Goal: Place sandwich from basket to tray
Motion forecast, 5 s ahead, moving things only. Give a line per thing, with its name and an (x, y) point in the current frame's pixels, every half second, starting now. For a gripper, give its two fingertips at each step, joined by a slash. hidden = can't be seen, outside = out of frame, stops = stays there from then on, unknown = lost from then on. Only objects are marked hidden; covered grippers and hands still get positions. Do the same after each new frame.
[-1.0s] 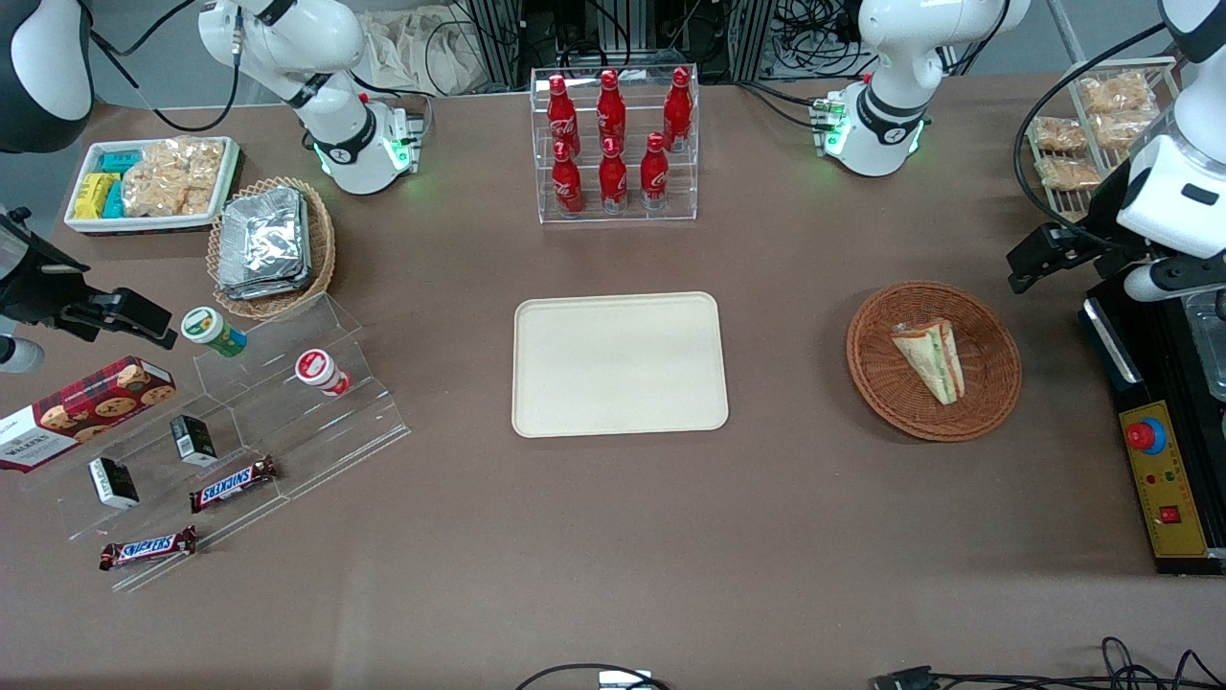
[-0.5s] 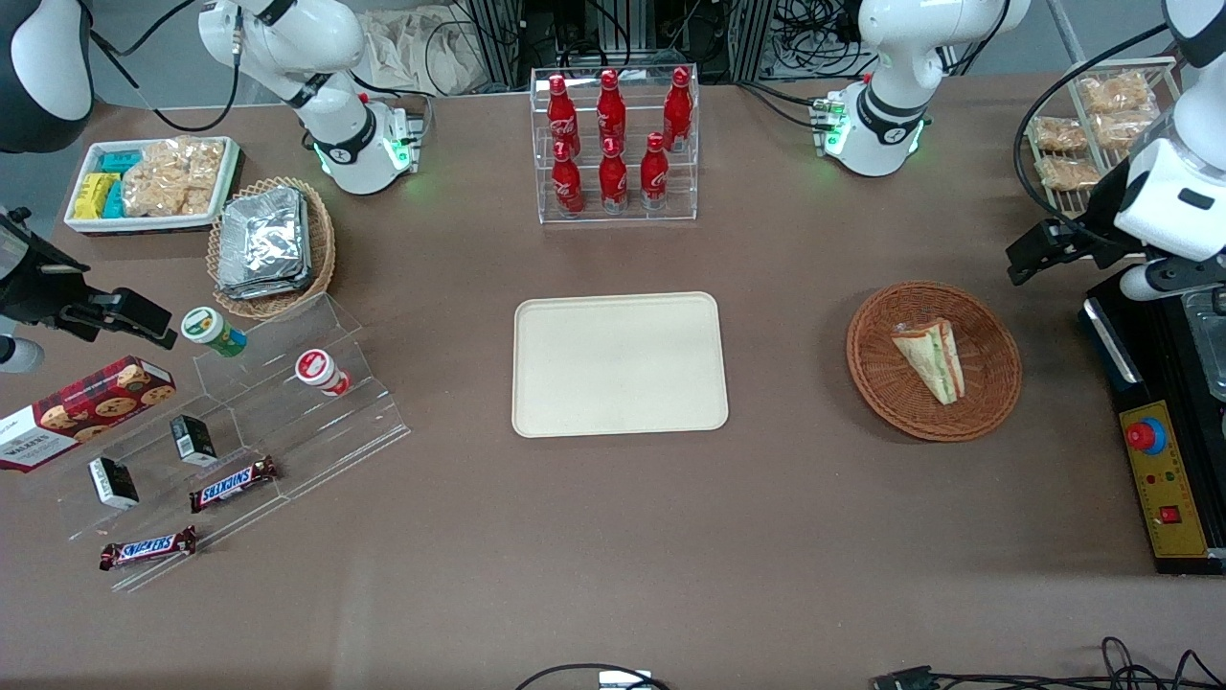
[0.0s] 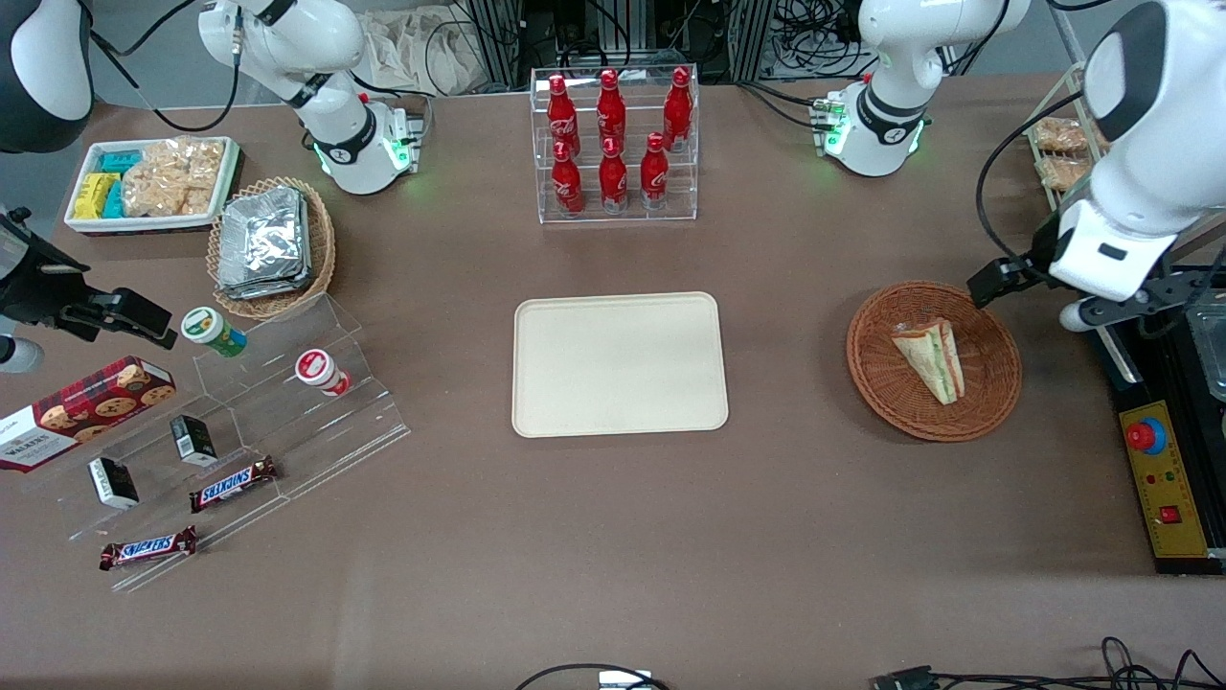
wrapped triangular sandwich: (931, 358) (931, 358) (931, 358) (930, 359) (929, 361) (969, 333) (1061, 278) (923, 301) (787, 311) (719, 344) (696, 364)
gripper: (979, 302)/(1045, 282) (957, 342)/(1009, 322) (923, 369)/(965, 350) (911, 374)/(944, 359) (923, 371)/(933, 366) (969, 346)/(978, 341) (1059, 291)/(1071, 287) (947, 295)/(961, 294) (768, 287)/(782, 285) (712, 333)/(724, 332) (696, 367)/(706, 366)

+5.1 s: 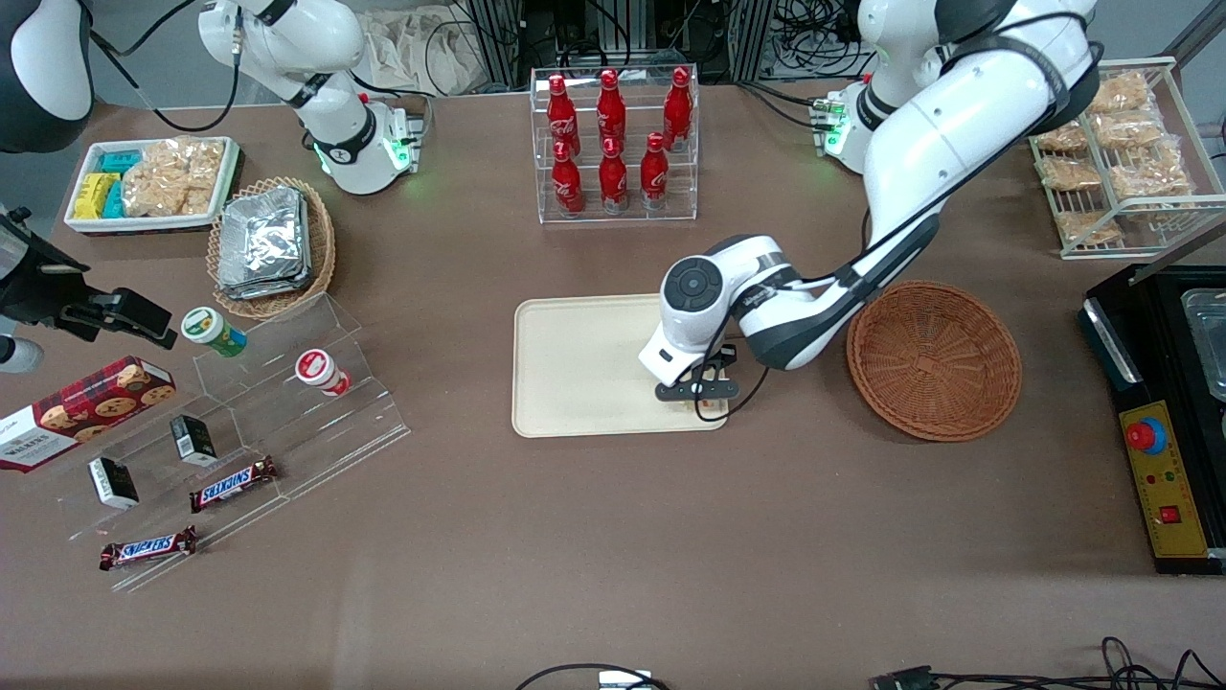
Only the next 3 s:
gripper: (691, 370)/(700, 370) (684, 373)/(697, 372) (668, 373)/(713, 368) (666, 375)/(714, 368) (687, 379)/(742, 370) (786, 366)/(852, 349) (980, 343)/(1052, 324)

